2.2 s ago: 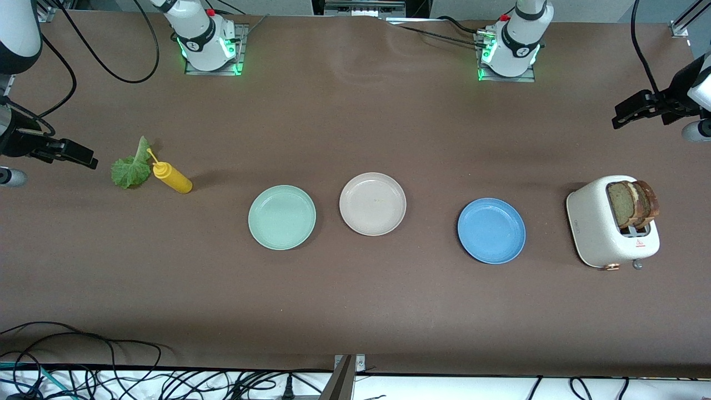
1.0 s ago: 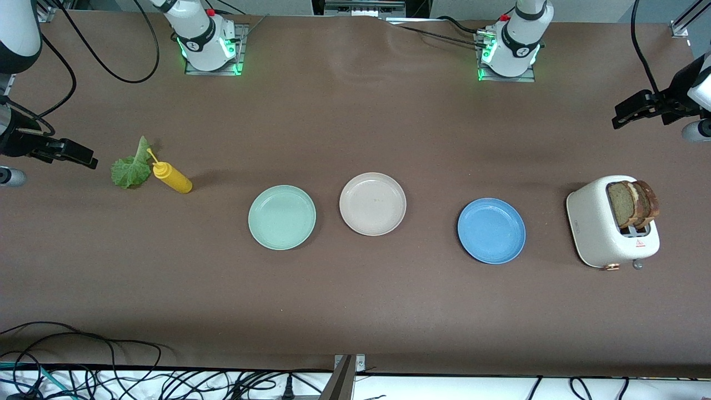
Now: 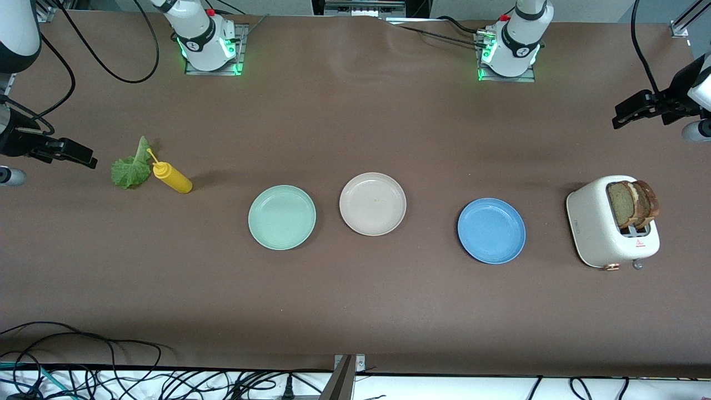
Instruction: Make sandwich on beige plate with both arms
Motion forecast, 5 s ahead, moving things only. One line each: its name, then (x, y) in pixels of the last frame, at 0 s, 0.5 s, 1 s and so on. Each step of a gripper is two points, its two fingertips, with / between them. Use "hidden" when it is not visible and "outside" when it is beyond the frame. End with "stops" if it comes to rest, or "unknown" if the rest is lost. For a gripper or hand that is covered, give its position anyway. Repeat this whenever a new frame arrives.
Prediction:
robot's left gripper: (616, 123)/(662, 120) (616, 124)/(662, 120) (616, 124)/(662, 120) (620, 124)/(666, 119) (621, 124)/(666, 119) (621, 124)/(666, 119) (621, 124)/(666, 119) (621, 124)/(666, 119) (628, 124)/(674, 119) (628, 129)/(672, 123) (628, 146)/(672, 139)

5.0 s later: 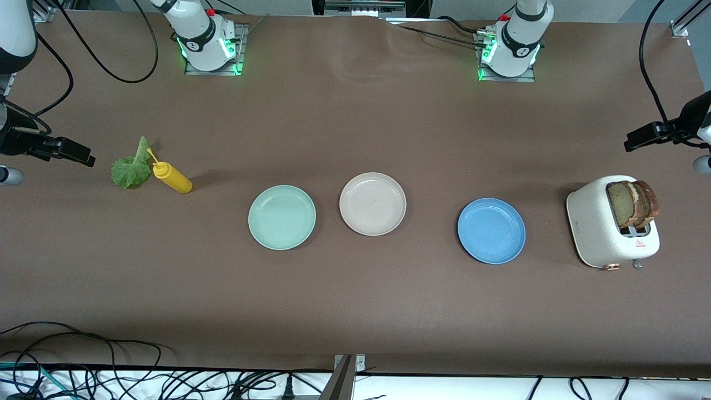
bread slice: (621, 207) (621, 207) (621, 207) (621, 207) (621, 207) (621, 207) (625, 194) (630, 179) (624, 167) (523, 175) (444, 171)
robot's left gripper: (629, 147)/(673, 140) (631, 174)/(674, 168) (610, 200)/(649, 197) (612, 201)/(649, 198) (607, 202)/(642, 199) (616, 203)/(628, 202) (623, 201)/(628, 201) (650, 176)/(653, 175) (638, 156)/(641, 155) (534, 169)/(536, 169) (446, 163)/(448, 163)
robot's right gripper: (50, 157)/(90, 163) (46, 156)/(86, 162) (40, 156)/(80, 163) (39, 152)/(79, 159) stops

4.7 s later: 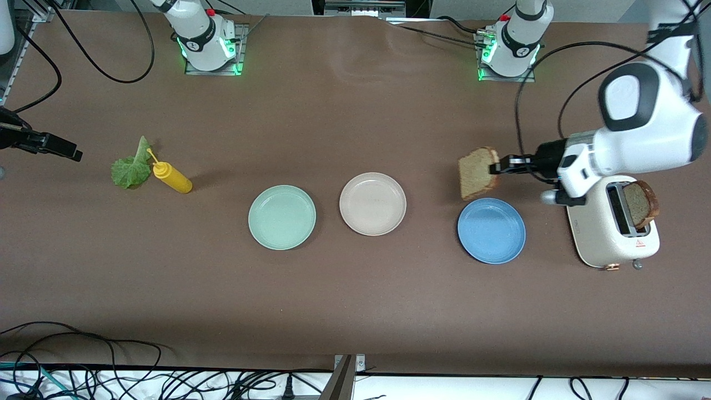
bread slice: (479, 173) (411, 169) (382, 181) (367, 194) (362, 198) (366, 200) (374, 203) stops
robot's left gripper: (492, 169)/(493, 169) (417, 166)/(419, 166) (389, 183)/(391, 183) (376, 194)/(378, 194) (372, 198)/(373, 198) (375, 202)/(382, 202) (394, 219)/(412, 219) (436, 233)/(454, 235) (538, 213)/(573, 224) (604, 144)/(651, 155) (636, 105)/(685, 112)
robot's right gripper: (38, 150)/(78, 157) (37, 150)/(77, 157) (37, 150)/(76, 157) (37, 150)/(76, 157) (37, 150)/(76, 157) (37, 150)/(76, 157) (37, 150)/(76, 157) (40, 151)/(79, 158) (60, 161)/(96, 169) (78, 157)/(109, 167) (104, 153)/(130, 163)

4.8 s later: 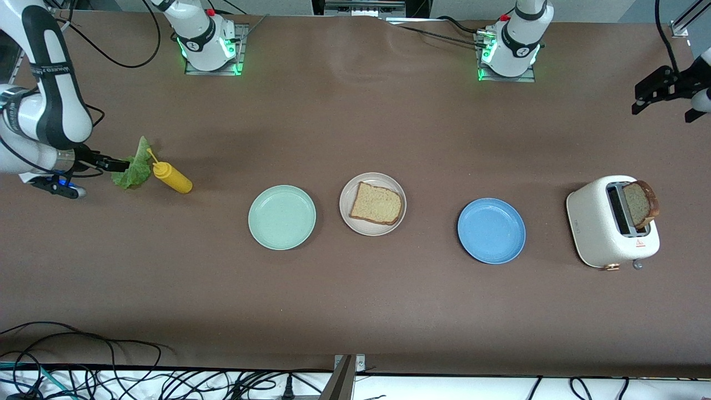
green lettuce leaf: (132, 168) (130, 166) (128, 165) (126, 163) (126, 163) (126, 163) (126, 163) (125, 164) (122, 166) (134, 175) (163, 188)
robot's right gripper: (98, 155)/(126, 165) (108, 152)/(134, 162) (116, 154)/(137, 163) (126, 159)/(128, 160) (125, 159)/(125, 160) (115, 159)/(116, 159) (115, 153)/(134, 159) (120, 150)/(140, 157) (131, 152)/(133, 153) (109, 150)/(111, 151) (107, 156)/(109, 156)

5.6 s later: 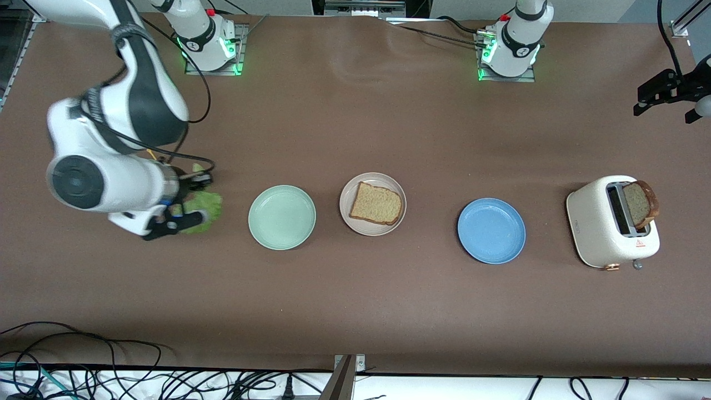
green lettuce leaf: (199, 206) (277, 215) (330, 212) (373, 199) (375, 206) stops
robot's left gripper: (637, 111)/(685, 118) (650, 113)/(697, 118) stops
robot's right gripper: (200, 187)/(203, 187) (276, 196)/(278, 194) (317, 200)/(318, 199) (365, 183)/(366, 182) (357, 198)/(358, 196) (359, 203)/(363, 198) (354, 212)/(369, 192) (316, 209)/(340, 187) (186, 202)/(222, 188) (102, 168)/(143, 164) (109, 158)/(145, 152)

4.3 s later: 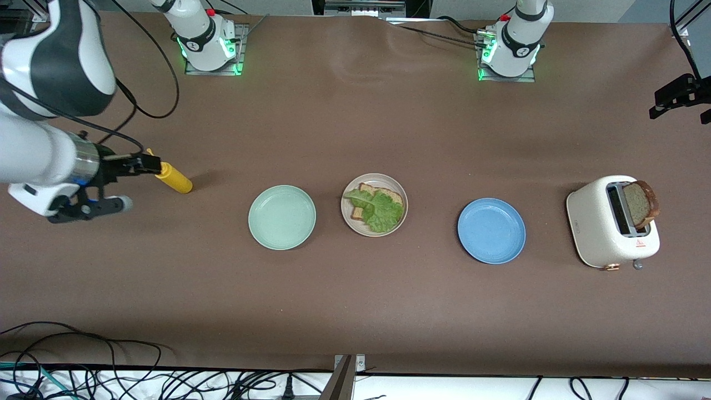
robot's right gripper: (117, 178)/(158, 171) (104, 155)/(142, 151) (111, 170)/(143, 156) (133, 167)/(153, 141) (131, 155)/(144, 126) (125, 167)/(135, 137) (136, 184)/(144, 154) (145, 189)/(152, 160) (150, 189)/(158, 161) (167, 191)/(173, 162) (176, 191)/(180, 167)

